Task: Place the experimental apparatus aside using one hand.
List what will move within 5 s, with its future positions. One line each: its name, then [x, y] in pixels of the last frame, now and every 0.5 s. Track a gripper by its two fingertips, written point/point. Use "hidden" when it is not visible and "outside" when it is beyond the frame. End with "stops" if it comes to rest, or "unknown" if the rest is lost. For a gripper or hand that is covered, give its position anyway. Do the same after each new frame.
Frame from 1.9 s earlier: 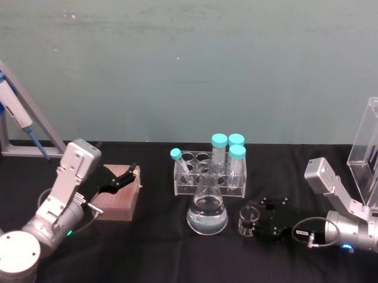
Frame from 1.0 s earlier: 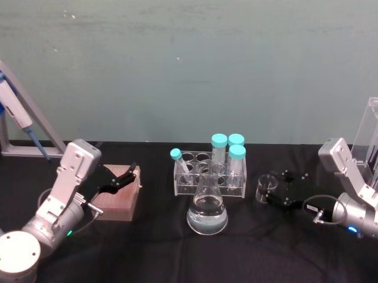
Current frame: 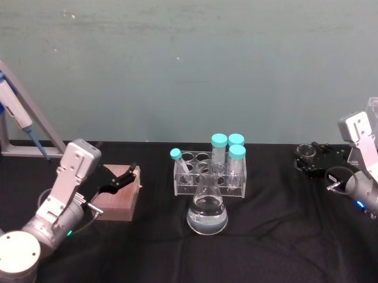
small glass beaker: [304, 158] [315, 158] [324, 159] [328, 162] [330, 163] [330, 164] stops
robot's right gripper: [299, 155]/[314, 147] [311, 154]/[327, 148] [320, 155]/[336, 149] [324, 157]/[341, 152] [325, 159]/[342, 154] [325, 159]/[342, 154] [325, 159]/[342, 154] [319, 162]/[349, 152] [318, 162]/[350, 152] [314, 151]/[347, 138] [293, 150]/[325, 133]

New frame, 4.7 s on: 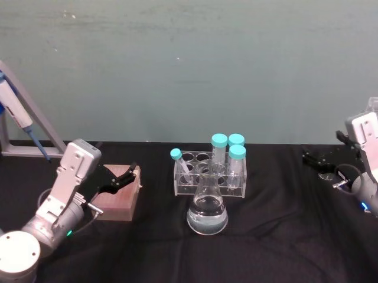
robot's right gripper: [305, 150]/[337, 135] [284, 155]/[314, 136] [263, 172]/[287, 146] [247, 192]/[266, 163] [238, 194]/[255, 164] [238, 191]/[254, 161] [231, 189]/[245, 159] [224, 191]/[236, 160] [217, 190]/[229, 160] [211, 190]/[222, 161] [207, 192]/[217, 163]

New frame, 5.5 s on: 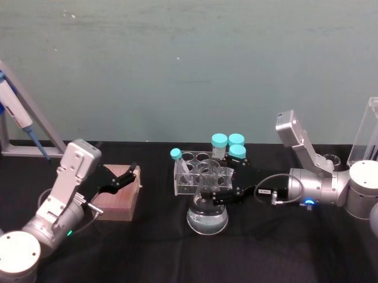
conical glass flask with liquid: [207, 202] [207, 202] [207, 202] [207, 202] [207, 202] [208, 202] [209, 200] [214, 196] [226, 192] [243, 188] [263, 179]
robot's right gripper: [203, 193]/[213, 163] [199, 195]/[209, 165] [199, 194]/[209, 165] [199, 194]/[208, 165] [200, 187]/[206, 171] [201, 186]/[205, 172] [203, 184]/[207, 170] [207, 178]/[213, 164] [219, 175]/[226, 161] [239, 171]/[247, 158] [260, 160]/[270, 148]

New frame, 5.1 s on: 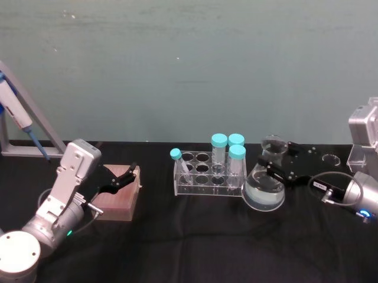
conical glass flask with liquid: [267, 177] [289, 175] [312, 173] [325, 177] [333, 179] [338, 180] [343, 181] [342, 182] [339, 182] [336, 182] [334, 182]
robot's right gripper: [263, 158]/[274, 147] [285, 156]/[298, 147] [308, 153]/[322, 145] [322, 156]/[337, 148] [332, 157]/[348, 150] [340, 159]/[356, 153] [340, 160]/[355, 154] [339, 160]/[354, 154] [334, 160]/[349, 154] [331, 161]/[346, 156] [329, 162]/[344, 156]

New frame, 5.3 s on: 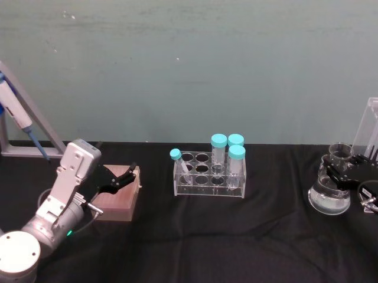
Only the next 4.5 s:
robot's right gripper: [329, 162]/[344, 156] [329, 162]/[344, 156] [322, 165]/[351, 154] [323, 165]/[355, 152] [327, 163]/[361, 150] [330, 151]/[367, 135] [314, 160]/[348, 139] [322, 185]/[354, 163] [331, 209]/[363, 191] [330, 211]/[362, 192]

